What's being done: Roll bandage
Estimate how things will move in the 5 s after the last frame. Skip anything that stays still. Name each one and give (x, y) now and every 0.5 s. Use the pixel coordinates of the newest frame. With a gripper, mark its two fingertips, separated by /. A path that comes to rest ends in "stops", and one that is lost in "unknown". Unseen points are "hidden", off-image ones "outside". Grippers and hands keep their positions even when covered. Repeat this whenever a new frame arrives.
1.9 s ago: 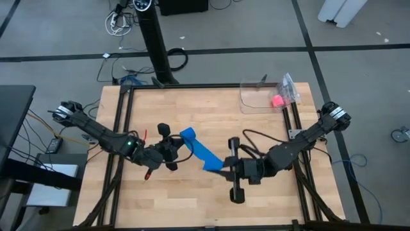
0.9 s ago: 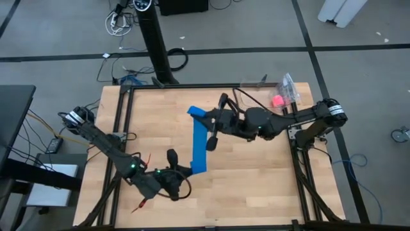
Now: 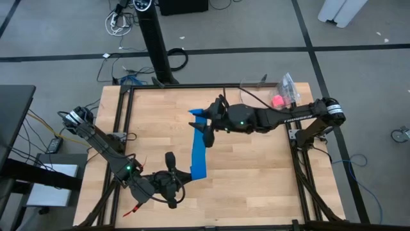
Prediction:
blue bandage: (199, 144) (201, 175) (195, 168) (196, 167) (198, 166) (199, 164) (200, 164) (201, 171) (202, 170) (201, 165) (201, 159)
robot's left gripper: (195, 176)/(195, 177) (195, 177)/(195, 178) (191, 174)/(191, 175) (191, 173)/(191, 174) (190, 172)/(190, 173) (190, 169)/(190, 170) (187, 154)/(187, 155) (193, 156)/(194, 156) (189, 159)/(189, 160) (186, 158)/(186, 159) (188, 148)/(188, 149)
robot's right gripper: (190, 124)/(193, 115) (201, 134)/(203, 124) (216, 170)/(214, 160) (210, 175)/(208, 164) (209, 176)/(206, 164) (209, 175)/(207, 170) (214, 192)/(214, 192) (212, 208)/(212, 208) (210, 198)/(210, 198) (209, 182)/(209, 182) (212, 190)/(212, 190)

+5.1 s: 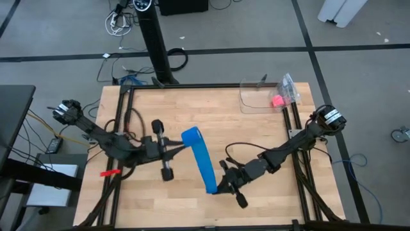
blue bandage: (201, 158) (201, 165) (200, 167) (197, 166) (195, 172) (195, 175) (196, 176) (198, 175) (200, 170) (202, 165) (204, 161)
robot's left gripper: (189, 142)/(190, 143) (193, 140)/(194, 140) (197, 158)/(197, 159) (196, 173)/(196, 173) (192, 177)/(192, 178) (192, 181)/(192, 182) (192, 181)/(192, 183) (194, 181)/(194, 182) (197, 175)/(197, 177) (200, 172)/(200, 173) (199, 159)/(199, 160)
robot's right gripper: (213, 194)/(213, 194) (211, 205)/(211, 205) (199, 188)/(199, 188) (188, 154)/(188, 154) (190, 145)/(190, 140) (200, 154)/(201, 142) (210, 178)/(208, 165) (211, 176)/(208, 164) (212, 179)/(208, 167) (207, 176)/(205, 169) (209, 180)/(209, 180)

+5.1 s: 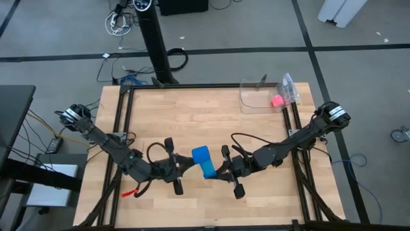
robot's left gripper: (199, 157)/(199, 158) (203, 159)/(203, 159) (204, 157)/(204, 158) (203, 158)/(203, 158) (203, 156)/(203, 157) (203, 157)/(203, 157) (203, 159)/(203, 160) (204, 162)/(203, 162) (205, 166)/(205, 166) (206, 178)/(206, 178) (193, 169)/(193, 169)
robot's right gripper: (210, 181)/(210, 181) (208, 175)/(208, 175) (207, 171)/(206, 165) (205, 164)/(203, 156) (201, 158)/(201, 154) (200, 156)/(201, 153) (203, 166)/(202, 160) (204, 160)/(205, 156) (207, 160)/(208, 156) (222, 156)/(222, 149) (223, 159)/(224, 152)

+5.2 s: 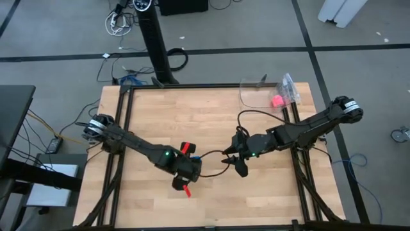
blue bandage: (194, 163) hidden (189, 173) (189, 174) (189, 175) (189, 176) (191, 177) (193, 178) stops
robot's left gripper: (193, 165)/(193, 166) (192, 165)/(192, 167) (193, 162)/(192, 167) (194, 163)/(194, 164) (183, 176)/(183, 177) (183, 182)/(183, 182) (183, 174)/(183, 174) (187, 174)/(187, 174) (190, 174)/(190, 174) stops
robot's right gripper: (222, 162)/(223, 154) (223, 166)/(223, 158) (224, 168)/(224, 160) (226, 172)/(226, 164) (225, 174)/(225, 169) (206, 178)/(206, 178) (198, 172)/(198, 172) (198, 171)/(198, 171) (197, 169)/(197, 169) (208, 173)/(208, 172) (204, 175)/(204, 175)

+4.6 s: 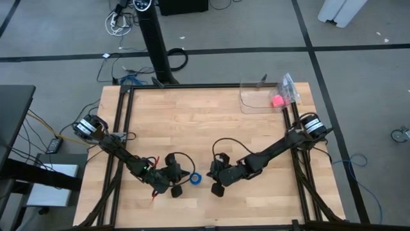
robot's left gripper: (190, 174)/(190, 174) (190, 174)/(190, 174) (193, 175)/(193, 176) (181, 163)/(181, 164) (181, 168)/(181, 169) (179, 169)/(179, 169) (181, 166)/(181, 167) (183, 162)/(183, 163) (183, 165)/(183, 165) (188, 169)/(188, 169) (189, 165)/(189, 165)
robot's right gripper: (207, 174)/(207, 174) (203, 175)/(203, 175) (200, 173)/(200, 173) (209, 167)/(209, 167) (217, 165)/(217, 165) (223, 167)/(223, 167) (238, 162)/(238, 162) (240, 160)/(240, 160) (241, 160)/(241, 160) (242, 163)/(242, 163) (243, 164)/(243, 164)

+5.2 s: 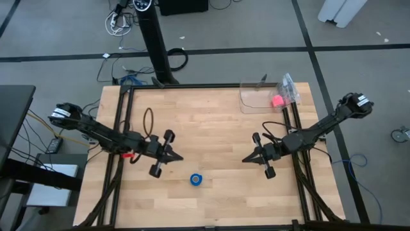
robot's left gripper: (183, 159)/(183, 159) (182, 155)/(182, 155) (183, 152)/(183, 152) (179, 152)/(179, 152) (172, 150)/(172, 150) (173, 145)/(173, 146) (175, 154)/(175, 154) (184, 166)/(184, 166) (189, 173)/(188, 176) stops
robot's right gripper: (242, 161)/(242, 161) (239, 154)/(239, 154) (238, 148)/(238, 147) (237, 147)/(237, 147) (237, 146)/(237, 146) (234, 144)/(234, 144) (222, 156)/(222, 156) (224, 160)/(224, 160) (226, 163)/(226, 163) stops

